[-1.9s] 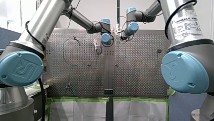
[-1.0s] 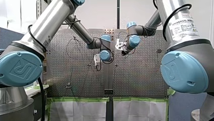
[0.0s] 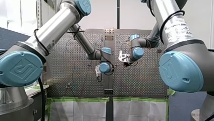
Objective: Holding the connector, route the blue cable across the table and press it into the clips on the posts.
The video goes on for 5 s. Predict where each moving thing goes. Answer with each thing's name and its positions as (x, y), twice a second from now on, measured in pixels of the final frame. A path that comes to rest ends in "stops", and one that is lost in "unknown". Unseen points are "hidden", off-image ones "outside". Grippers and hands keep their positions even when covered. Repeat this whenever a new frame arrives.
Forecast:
blue cable with connector: (89, 57) (90, 57) (90, 57) (91, 57) (91, 57) (91, 57) (91, 57) (92, 57) stops
robot's left gripper: (112, 68) (112, 67) (111, 65) (110, 64) (110, 64) (110, 65) (110, 66) (115, 65) (123, 63) (129, 67) (130, 71)
robot's right gripper: (125, 64) (127, 64) (128, 64) (130, 65) (131, 62) (131, 63) (132, 63) (134, 64) (137, 65) stops

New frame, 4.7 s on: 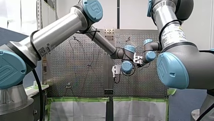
robot's left gripper: (128, 70) (129, 70) (127, 62) (126, 68) (127, 67) (127, 67) (125, 65) (125, 64) (127, 65) (127, 65) (126, 61)
robot's right gripper: (138, 65) (138, 65) (137, 65) (137, 65) (137, 65) (137, 65) (137, 65) (137, 65) (137, 65) (137, 63) (137, 54)

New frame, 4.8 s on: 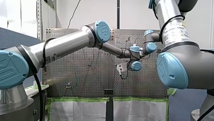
robot's left gripper: (127, 63) (125, 59) (124, 50) (123, 41) (123, 40) (123, 40) (125, 40) (124, 40) (121, 40) (121, 41) (123, 41)
robot's right gripper: (137, 57) (137, 50) (137, 46) (136, 41) (137, 39) (136, 37) (135, 37) (136, 37) (136, 36) (137, 37) (137, 37)

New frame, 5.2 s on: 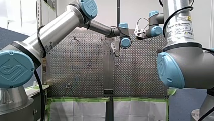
robot's left gripper: (123, 42) (125, 43) (128, 40) (131, 31) (126, 24) (121, 18) (121, 19) (123, 36) (123, 53) (120, 65) (112, 69)

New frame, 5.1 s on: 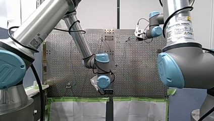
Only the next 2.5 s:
robot's left gripper: (109, 71) (101, 73) (95, 80) (93, 83) stops

